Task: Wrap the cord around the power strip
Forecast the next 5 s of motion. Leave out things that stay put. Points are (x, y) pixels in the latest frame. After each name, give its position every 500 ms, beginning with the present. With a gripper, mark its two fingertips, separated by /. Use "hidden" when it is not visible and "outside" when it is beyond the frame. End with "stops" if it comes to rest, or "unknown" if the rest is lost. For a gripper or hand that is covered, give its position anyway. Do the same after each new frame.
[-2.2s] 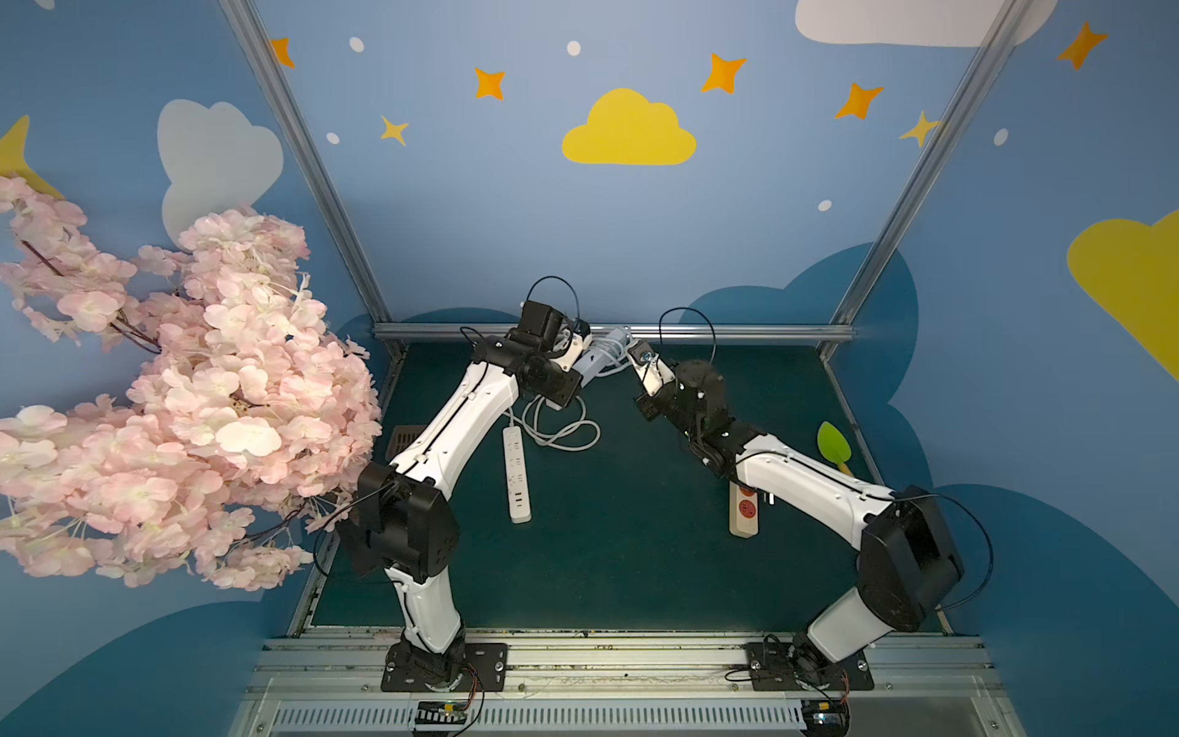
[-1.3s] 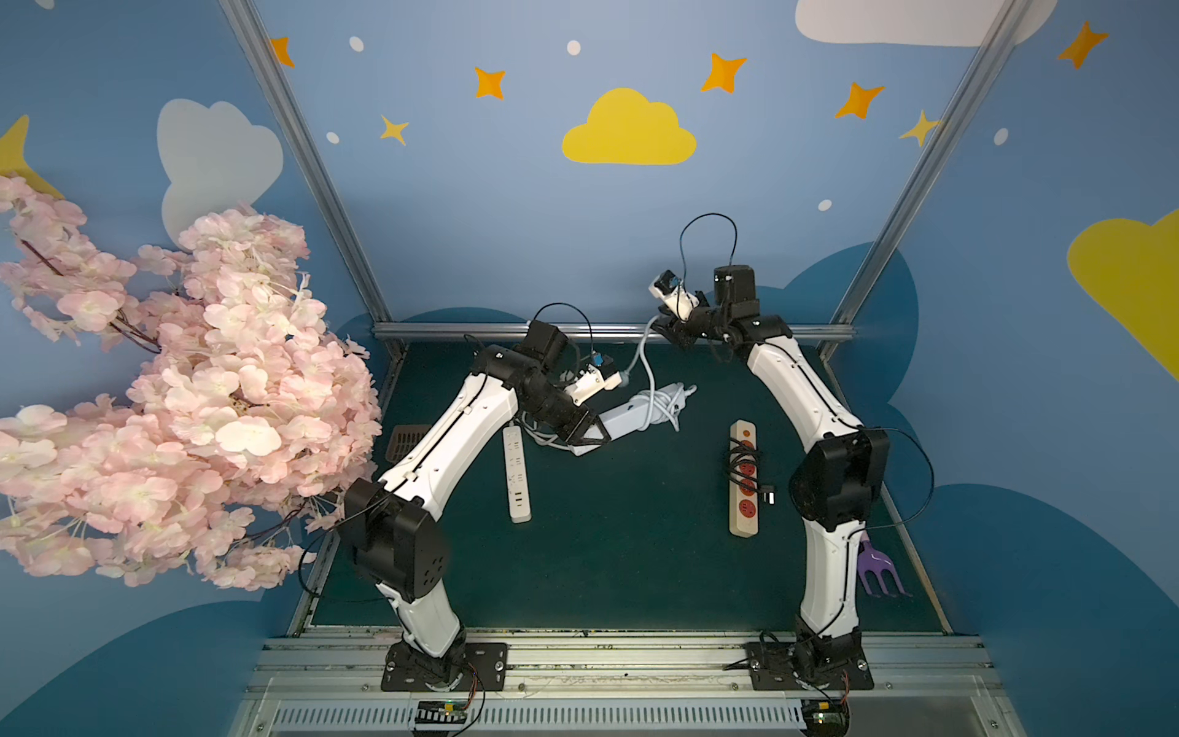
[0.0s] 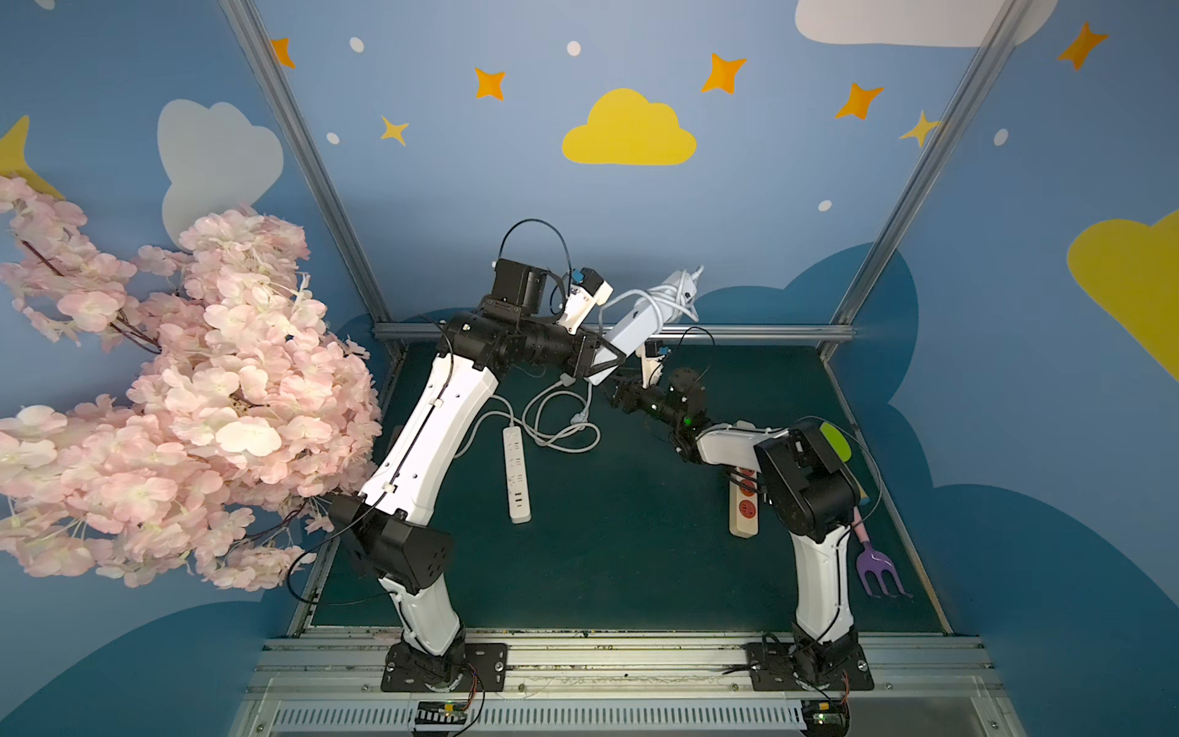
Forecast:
light blue power strip: (643, 322) (645, 322) (646, 326) (645, 331) (630, 327) (567, 274) (596, 374) (641, 424) (658, 428) (657, 410) (655, 389)
left gripper: (623, 357)/(606, 341) (626, 359)/(610, 343) (630, 361)/(614, 345) (630, 367)/(613, 350) (617, 365)/(598, 350) (564, 318)/(542, 311) (585, 399)/(572, 387) (612, 449)/(601, 432) (623, 457)/(609, 437) (626, 440)/(611, 421) (628, 421)/(612, 404)
right gripper: (612, 400)/(615, 383) (597, 404)/(601, 383) (601, 408)/(605, 391) (597, 395)/(600, 383) (609, 385)/(613, 377) (621, 409)/(626, 404) (626, 374)/(631, 367) (652, 362)/(656, 355) (659, 382)/(661, 373) (643, 404)/(645, 392) (624, 427)/(627, 410)

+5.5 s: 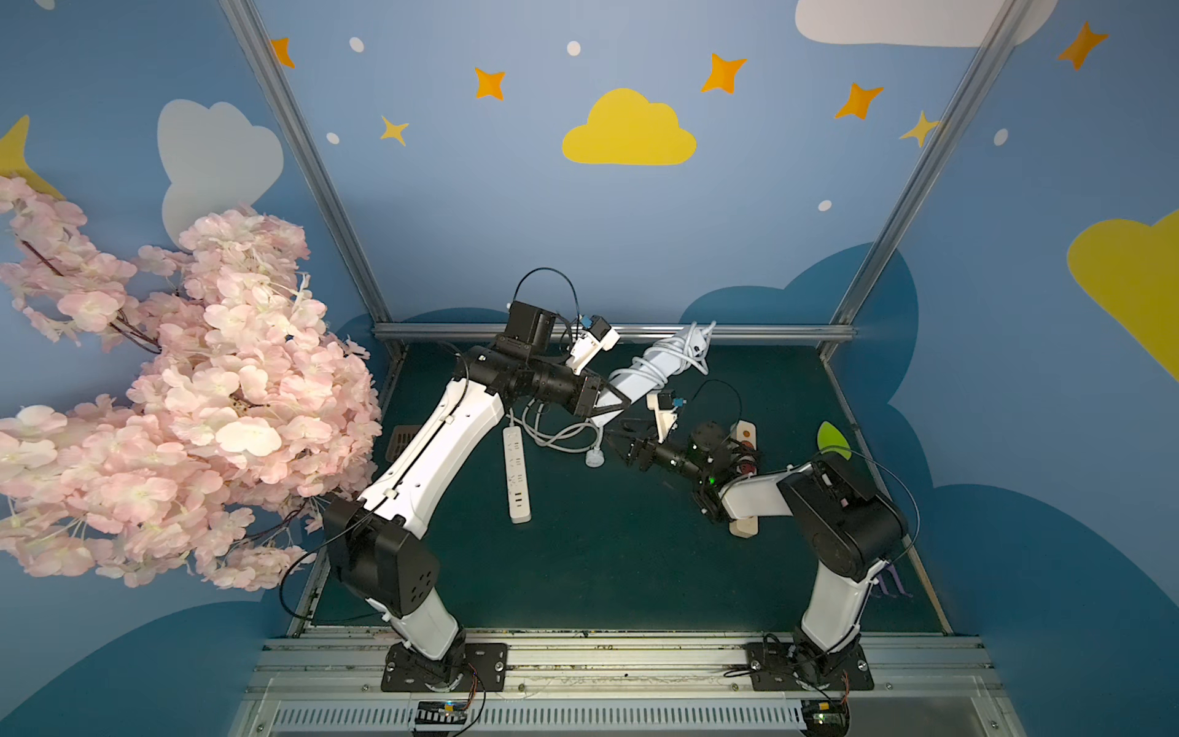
light blue power strip: (652, 370) (655, 369) (656, 373) (653, 410) (676, 444) (693, 471) (692, 474) (689, 475) stops
left gripper: (630, 404)/(613, 387) (634, 402)/(617, 386) (636, 404)/(620, 389) (639, 437)/(623, 426) (674, 479)/(652, 470) (700, 513)/(674, 507) (702, 518)/(675, 515) (703, 522)/(674, 518) (701, 522)/(667, 517) (678, 506)/(656, 490) (601, 482)/(586, 464)
right gripper: (606, 448)/(610, 427) (610, 447)/(614, 427) (623, 444)/(627, 427) (690, 440)/(692, 431) (710, 452)/(711, 442) (723, 460)/(725, 448) (718, 455)/(717, 441) (705, 454)/(704, 436) (697, 449)/(697, 428) (688, 442)/(692, 419) (662, 437)/(668, 413)

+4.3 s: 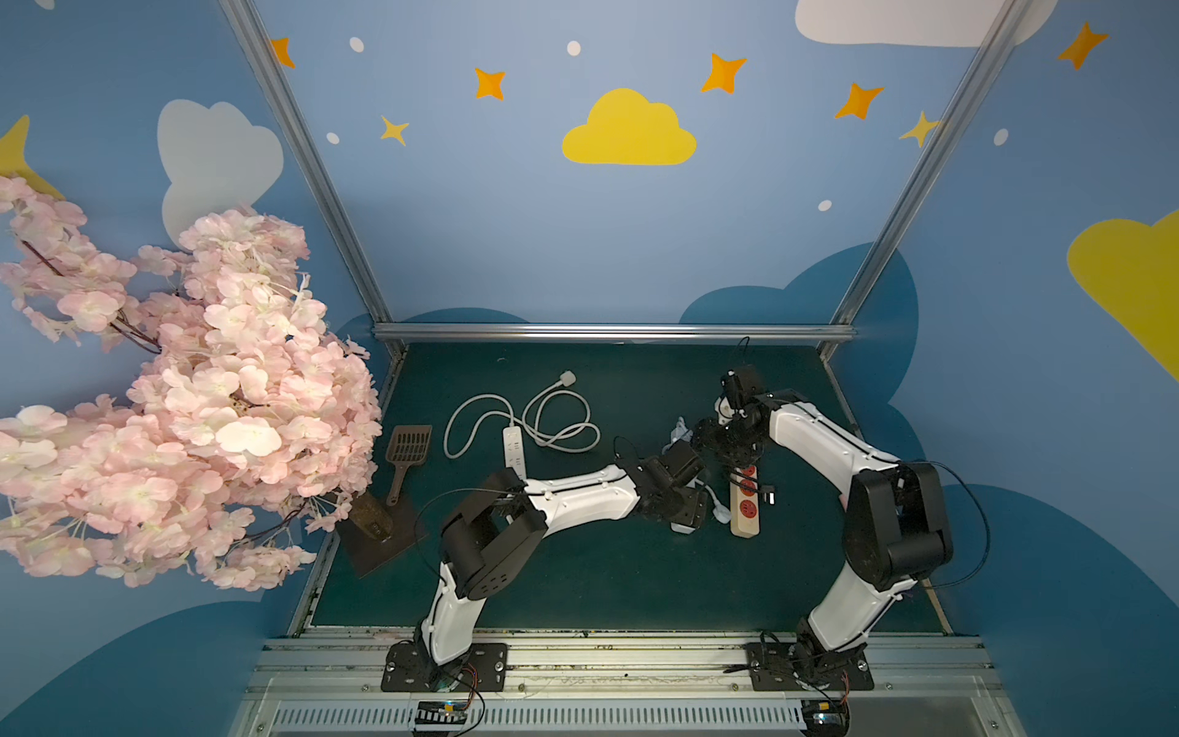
white power strip: (516, 474) (516, 474) (516, 474) (524, 467) (568, 440) (612, 438) (621, 423) (630, 409) (635, 390) (632, 390) (628, 366)
left gripper: (702, 520)/(665, 514) (643, 485)/(643, 455) (538, 477)/(501, 477) (539, 471)/(512, 472) (580, 449)/(553, 445) (618, 452)/(594, 440) (624, 444)/(600, 430) (630, 437)/(606, 420) (631, 428)/(606, 413) (633, 412)/(610, 397) (632, 399)/(604, 384)
right gripper: (695, 448)/(696, 426) (678, 433)/(685, 409) (637, 444)/(643, 418) (627, 437)/(634, 410) (619, 411)/(630, 388) (631, 389)/(640, 371) (647, 380)/(644, 362) (663, 370)/(648, 354) (670, 354)/(652, 335) (670, 354)/(655, 335) (662, 355)/(662, 331)

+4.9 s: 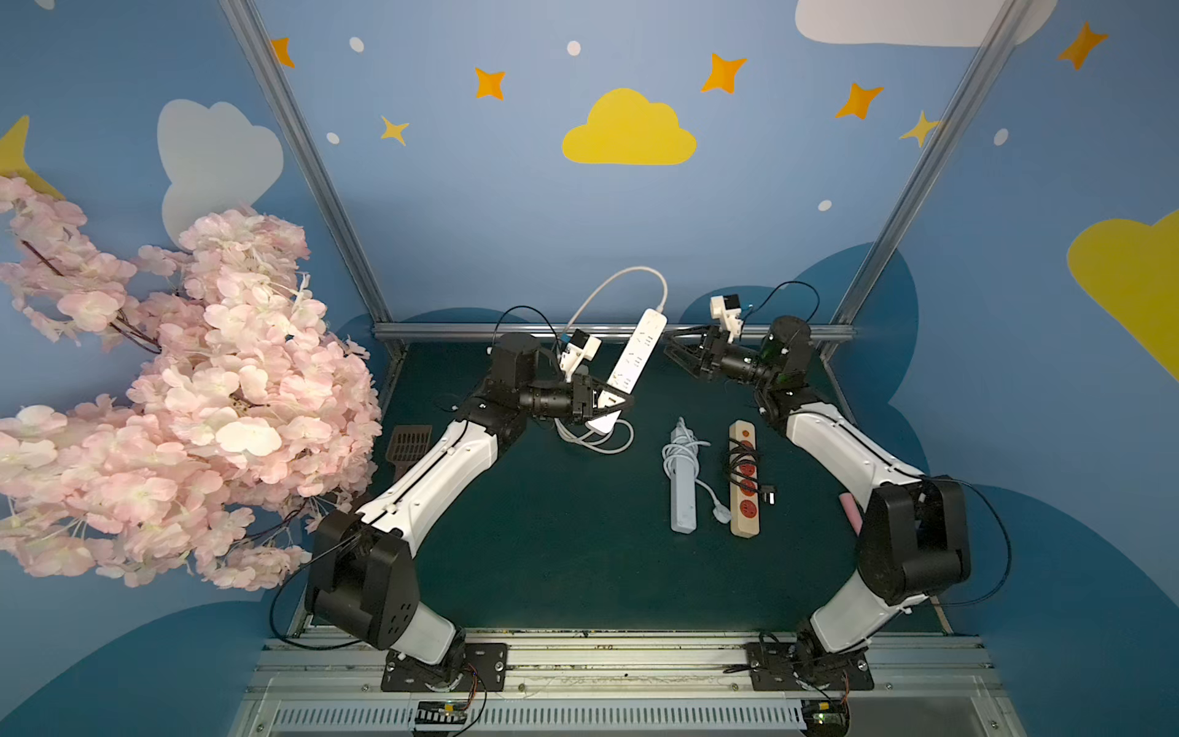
white power strip: (626, 370) (636, 349) (645, 328) (580, 300) (541, 287) (550, 336) (592, 395) (619, 378) (611, 324) (533, 297) (543, 337)
left gripper: (630, 402)/(602, 387) (640, 386)/(611, 371) (650, 370)/(619, 356) (593, 343)/(558, 333) (550, 328)/(521, 323) (551, 362)/(531, 354) (575, 416)/(562, 401) (599, 413)/(581, 394) (601, 367)/(575, 353) (537, 337)/(511, 331) (544, 370)/(523, 361)
right gripper: (667, 356)/(667, 332) (640, 351)/(643, 328) (613, 346)/(619, 324) (670, 319)/(670, 310) (630, 361)/(634, 354) (618, 366)/(622, 359) (623, 329)/(627, 322) (604, 318)/(607, 311) (607, 344)/(611, 337) (594, 372)/(599, 366) (596, 363)/(601, 357)

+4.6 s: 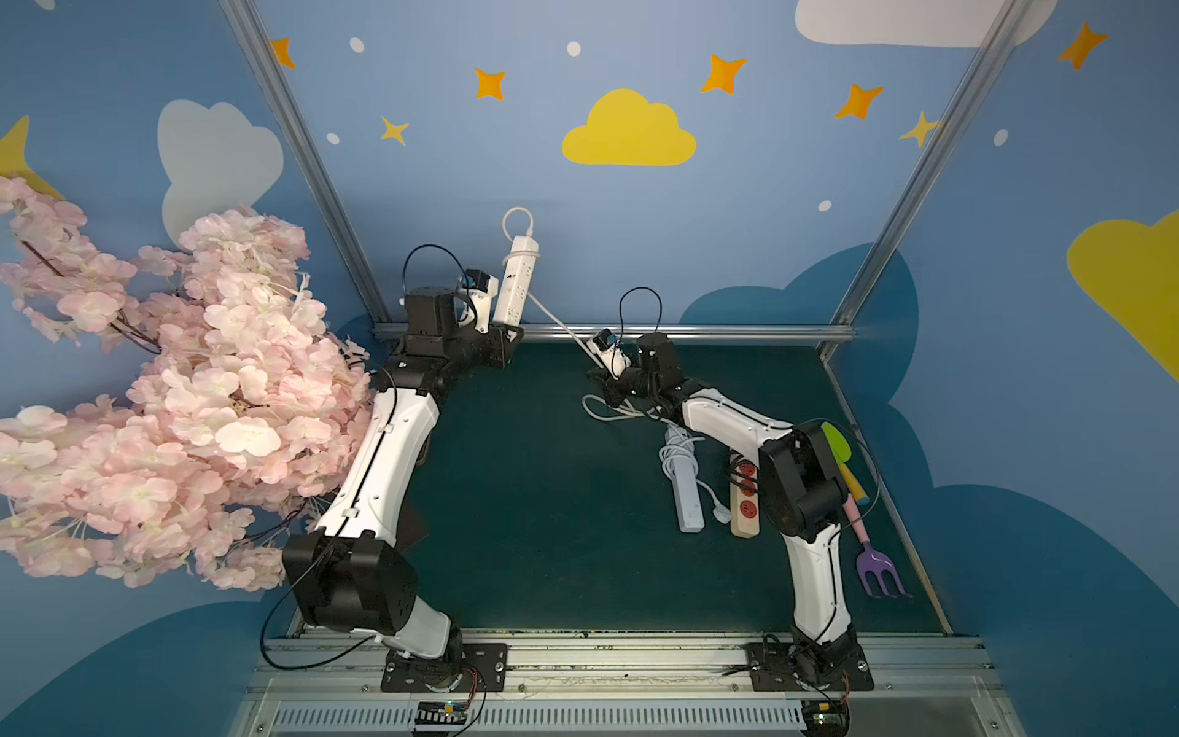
white power strip: (514, 293) (551, 348) (588, 404) (601, 392) (588, 328) (536, 304) (522, 301) (551, 277) (580, 290) (573, 288) (540, 308)
left gripper: (521, 332)/(496, 328) (550, 380)/(529, 369) (578, 428)/(563, 411) (594, 420)/(575, 402) (592, 363)/(563, 351) (545, 341)/(516, 334) (521, 343)/(498, 337) (548, 325)/(521, 317) (574, 335)/(546, 325) (566, 335)/(539, 325) (535, 346)/(511, 338)
right gripper: (589, 378)/(595, 372) (598, 359)/(603, 353) (606, 341)/(610, 334) (613, 341)/(616, 333) (592, 364)/(596, 357) (574, 398)/(578, 392) (569, 425)/(574, 416) (571, 430)/(578, 413) (559, 394)/(568, 380) (562, 381)/(570, 371) (576, 402)/(584, 395)

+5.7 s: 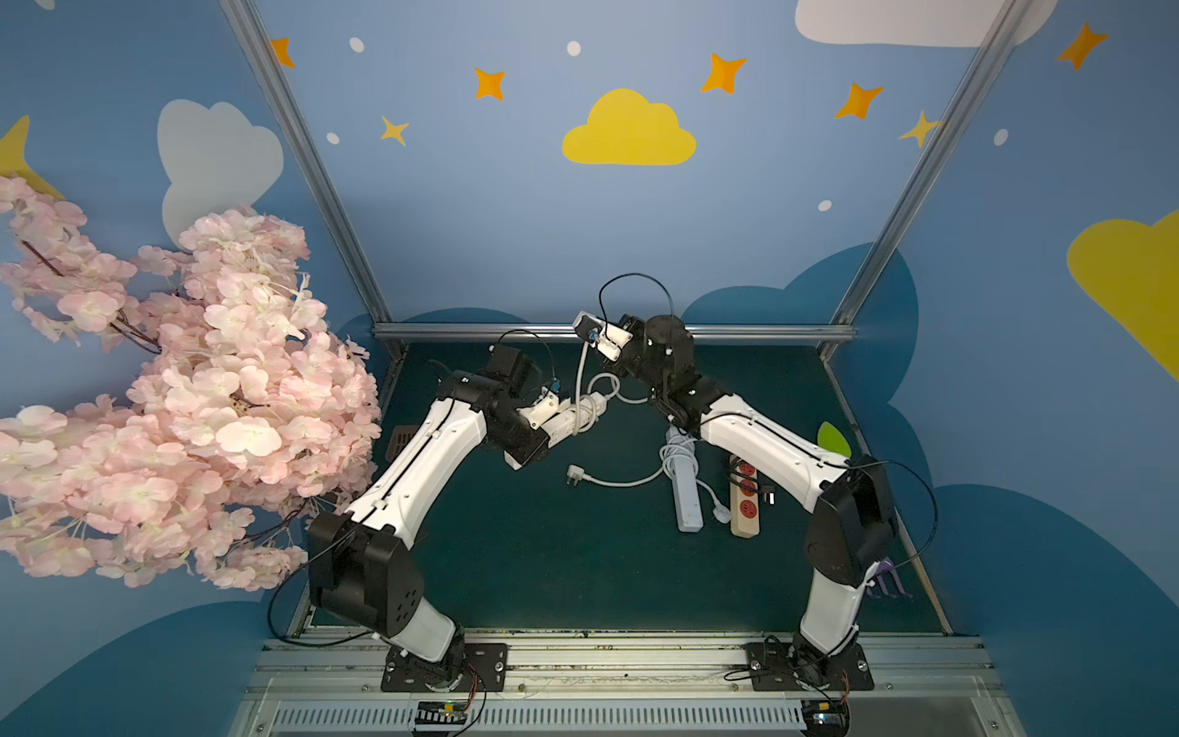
white power strip: (558, 427) (597, 424) (606, 389) (554, 325) (498, 290) (486, 315) (536, 383) (581, 395) (591, 376) (595, 348) (589, 333)
left gripper: (547, 446)/(534, 431) (578, 451)/(564, 431) (586, 424)/(566, 405) (554, 361)/(526, 352) (506, 330)/(478, 325) (491, 351)/(467, 345) (527, 407)/(509, 397) (561, 426)/(544, 412) (576, 412)/(555, 398) (583, 389)/(559, 378) (578, 376)/(553, 365)
right gripper: (588, 346)/(591, 339) (597, 324)/(601, 317) (595, 343)/(599, 335) (557, 378)/(562, 370) (554, 411)/(560, 404) (590, 394)/(596, 387) (593, 351)/(598, 344) (582, 326)/(586, 318) (576, 340)/(580, 332) (578, 360)/(582, 350) (578, 368)/(582, 359)

